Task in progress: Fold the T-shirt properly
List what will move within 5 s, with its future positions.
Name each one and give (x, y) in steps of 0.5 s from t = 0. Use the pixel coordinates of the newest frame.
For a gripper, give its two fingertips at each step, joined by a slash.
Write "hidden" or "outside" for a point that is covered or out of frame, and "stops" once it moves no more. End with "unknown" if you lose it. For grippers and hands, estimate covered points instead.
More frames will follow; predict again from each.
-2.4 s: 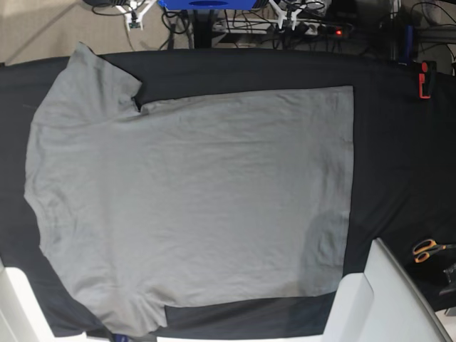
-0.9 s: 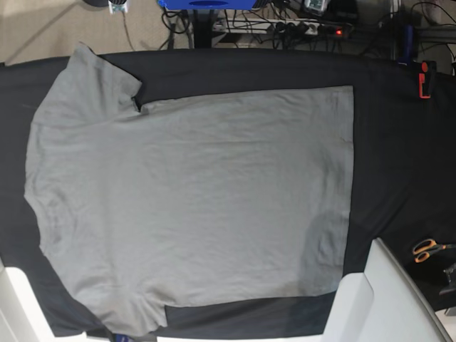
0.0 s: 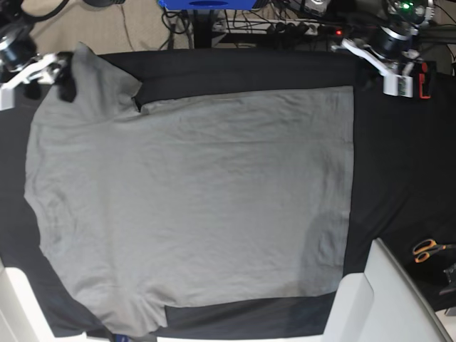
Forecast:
grey T-shirt: (181, 195) (181, 195) (181, 195) (181, 195) (181, 195) (181, 195) (181, 195) (181, 195) (181, 199) (181, 212) (182, 222)
robot's left gripper: (367, 88)/(365, 88) (386, 82)/(384, 82) (386, 87)/(384, 88) (385, 72)/(372, 80) (359, 82)/(347, 89) (355, 97)/(343, 105) (343, 103)/(331, 111) (329, 106)/(328, 106) (328, 123)/(327, 124) (337, 154)/(336, 154) (337, 174)/(336, 174)
robot's right gripper: (67, 104)/(38, 100) (60, 90)/(45, 78) (80, 96)/(65, 86) (78, 82)/(78, 82) (88, 84)/(88, 84) (87, 84)/(87, 83) (84, 83)/(83, 83) (84, 84)/(84, 83) (67, 113)/(67, 113) (49, 158)/(49, 157) (53, 198)/(53, 198)

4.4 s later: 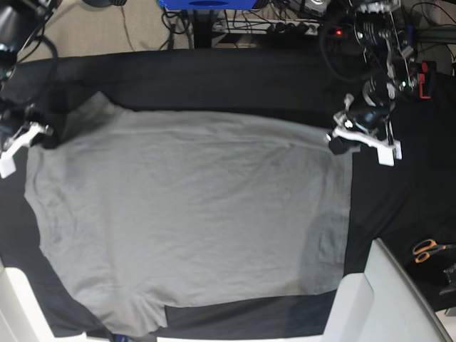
grey T-shirt: (181, 209) (182, 220) (183, 229) (183, 232) (183, 234) stops
robot's left gripper: (336, 152)/(336, 152) (337, 166)/(336, 166) (337, 180)/(336, 180) (332, 189)/(332, 189) (332, 196)/(332, 197) (333, 203)/(332, 203) (334, 203)/(333, 203) (373, 212)/(340, 228) (356, 152)/(326, 160) (390, 127)/(355, 144) (398, 107)/(361, 122)
robot's right gripper: (53, 150)/(52, 150) (50, 188)/(50, 188) (64, 213)/(63, 213) (77, 226)/(76, 226) (79, 237)/(78, 237) (79, 247)/(79, 247) (93, 243)/(92, 243) (43, 233)/(34, 218) (31, 187)/(31, 167) (51, 182)/(42, 165) (56, 174)/(45, 157)

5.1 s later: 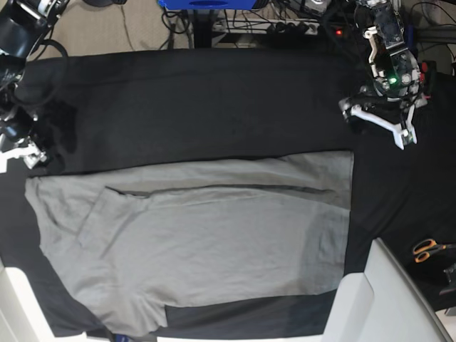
robot's left gripper: (397, 114)/(360, 130) (397, 130)/(370, 150) (386, 133)/(370, 137) (383, 127)/(355, 134) (383, 127)/(355, 134) (384, 132)/(355, 140) (384, 136)/(356, 144) (354, 143)/(328, 150) (357, 154)/(336, 168) (349, 170)/(331, 184) (327, 170)/(327, 170)
robot's right gripper: (55, 175)/(44, 159) (58, 171)/(47, 155) (57, 171)/(46, 155) (45, 187)/(39, 166) (26, 195)/(26, 172) (36, 206)/(36, 183) (38, 203)/(38, 198) (45, 195)/(45, 195) (44, 191)/(44, 190) stops

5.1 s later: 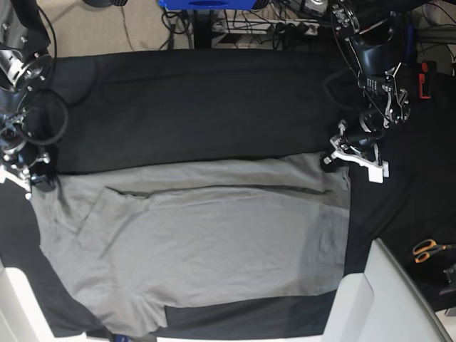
grey T-shirt: (185, 236) (185, 236) (187, 227) (189, 197) (191, 167) (191, 154) stops
robot's left gripper: (326, 170)/(326, 170) (335, 167)/(334, 167) (343, 162)/(342, 162) (350, 126)/(350, 126) (354, 99)/(353, 100) (356, 88)/(355, 88) (358, 88)/(354, 89) (430, 78)/(404, 85) (410, 143)/(380, 139) (411, 159)/(379, 150) (407, 149)/(377, 142)
robot's right gripper: (44, 191)/(44, 190) (43, 191)/(43, 190) (31, 173)/(31, 172) (27, 140)/(27, 139) (30, 100)/(29, 99) (31, 81)/(31, 81) (32, 86)/(30, 74) (2, 107)/outside (33, 178)/(13, 174) (41, 206)/(23, 197) (55, 199)/(38, 191)

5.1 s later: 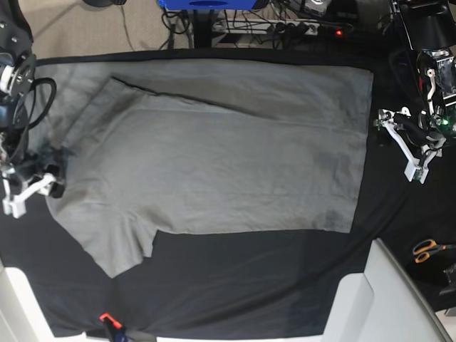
robot's left gripper: (407, 149)/(377, 142) (407, 149)/(376, 143) (404, 149)/(374, 142) (404, 148)/(374, 142) (379, 147)/(348, 142) (404, 167)/(370, 174) (408, 158)/(378, 167) (412, 169)/(386, 182) (414, 156)/(392, 173) (424, 142)/(400, 156) (422, 144)/(396, 155)
robot's right gripper: (59, 198)/(43, 192) (52, 197)/(51, 197) (57, 186)/(56, 186) (63, 152)/(62, 152) (70, 202)/(39, 201) (77, 197)/(47, 196) (75, 219)/(45, 216) (72, 230)/(49, 218) (80, 222)/(60, 207) (96, 222)/(80, 212) (93, 226)/(77, 217)

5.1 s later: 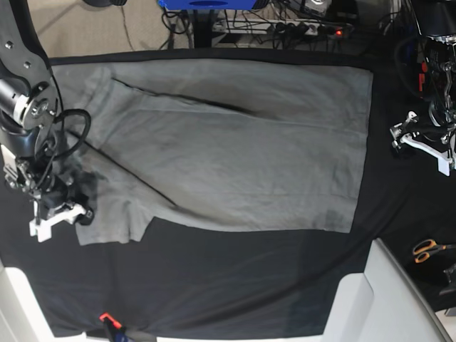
robot's left gripper: (422, 144)/(396, 156) (422, 149)/(397, 162) (401, 204)/(375, 217) (370, 196)/(344, 207) (362, 186)/(355, 188) (359, 186)/(359, 186) (370, 170)/(370, 170) (375, 164)/(368, 167) (393, 204)/(372, 219) (371, 199)/(349, 211) (342, 206)/(331, 211)
robot's right gripper: (87, 226)/(79, 220) (86, 215)/(85, 215) (84, 215)/(84, 215) (75, 217)/(75, 216) stops

